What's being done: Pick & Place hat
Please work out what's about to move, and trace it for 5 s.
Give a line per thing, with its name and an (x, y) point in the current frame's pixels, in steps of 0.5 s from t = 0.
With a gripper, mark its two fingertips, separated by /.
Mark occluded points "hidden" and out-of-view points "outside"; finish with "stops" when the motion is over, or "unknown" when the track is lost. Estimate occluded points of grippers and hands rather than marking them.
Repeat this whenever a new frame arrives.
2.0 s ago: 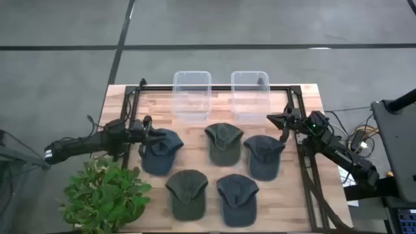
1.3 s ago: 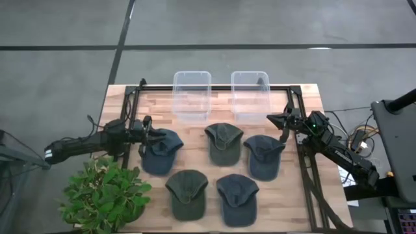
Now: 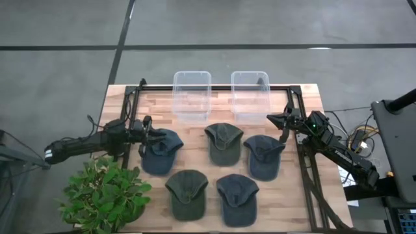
robot's right gripper: (266, 116)/(266, 116) (267, 116)/(267, 116) (279, 116)/(279, 116) (287, 131)/(287, 131) (294, 144)/(294, 144) (293, 140)/(293, 140) (284, 133)/(284, 133) (284, 132)/(284, 132) (284, 134)/(285, 134) (283, 135)/(288, 133) (281, 140)/(286, 138)

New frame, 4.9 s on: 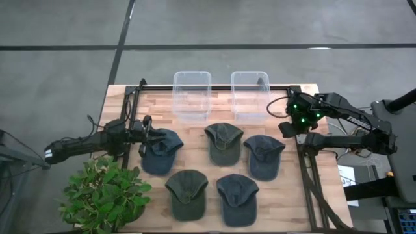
blue baseball cap: (264, 157) (264, 157) (264, 157) (264, 157) (264, 157) (265, 158) (265, 155) (264, 137) (259, 109) (245, 87) (224, 74)
robot's left gripper: (167, 136)/(167, 139) (167, 136)/(167, 139) (167, 136)/(167, 139) (167, 136)/(167, 139) (167, 136)/(167, 139) (167, 136)/(167, 139) (167, 136)/(167, 139) (167, 135)/(166, 138) (165, 129)/(164, 131) (162, 113)/(162, 116) (185, 104)/(186, 107)
robot's right gripper: (283, 138)/(287, 137) (282, 153)/(288, 151) (277, 161)/(283, 160) (277, 159)/(283, 158) (272, 160)/(276, 160) (273, 160)/(276, 160) (275, 158)/(275, 158) (273, 129)/(273, 129) (266, 111)/(266, 111) (255, 89)/(255, 89) (230, 74)/(230, 74)

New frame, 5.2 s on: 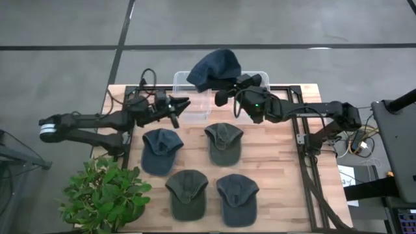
blue baseball cap: (215, 70) (211, 72) (210, 72) (207, 73) (209, 75) (209, 74) (211, 76) (207, 79) (209, 79) (203, 78) (195, 75)
robot's left gripper: (189, 98)/(190, 101) (191, 94)/(193, 96) (193, 91)/(194, 93) (190, 86)/(192, 88) (190, 86)/(192, 88) (189, 83)/(192, 85) (189, 81)/(194, 86) (194, 81)/(198, 86) (202, 84)/(203, 84) (190, 78)/(190, 78) (181, 82)/(181, 82)
robot's right gripper: (227, 74)/(227, 74) (220, 77)/(221, 76) (219, 78)/(219, 78) (217, 82)/(218, 81) (220, 83)/(220, 83) (220, 82)/(220, 82) (220, 85)/(220, 85) (218, 87)/(218, 87) (217, 89)/(218, 89) (221, 92)/(223, 90) (226, 92)/(231, 87)

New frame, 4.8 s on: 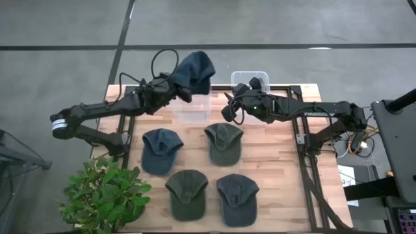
blue baseball cap: (195, 73) (194, 77) (195, 83) (196, 87) (196, 87) (195, 89) (194, 92) (193, 102) stops
robot's left gripper: (185, 80)/(185, 80) (183, 84)/(183, 84) (186, 87)/(186, 87) (186, 90)/(186, 90) (186, 90)/(186, 90) (184, 90)/(188, 90) (181, 91)/(186, 92) (175, 89)/(180, 90) (188, 93)/(192, 95) (165, 121)/(171, 122) (147, 133)/(152, 134)

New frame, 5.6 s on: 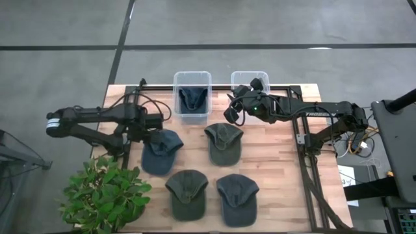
robot's left gripper: (140, 142)/(145, 143) (138, 147)/(144, 148) (141, 147)/(146, 148) (143, 151)/(148, 151) (141, 149)/(146, 150) (141, 149)/(147, 149) (142, 150)/(147, 150) (149, 153)/(154, 153) (151, 153)/(156, 153) stops

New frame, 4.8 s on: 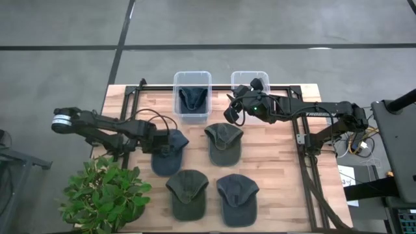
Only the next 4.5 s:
blue baseball cap: (168, 152) (165, 148) (162, 145) (159, 141) (159, 131) (161, 128) (175, 111) (185, 104) (191, 105) (192, 92)
robot's left gripper: (154, 153)/(154, 153) (151, 148)/(151, 148) (147, 140)/(147, 140) (144, 137)/(144, 137) (143, 127)/(143, 127) (145, 124)/(145, 124) (152, 109)/(153, 109) (169, 98)/(169, 98) (167, 106)/(167, 107) (171, 88)/(171, 88)

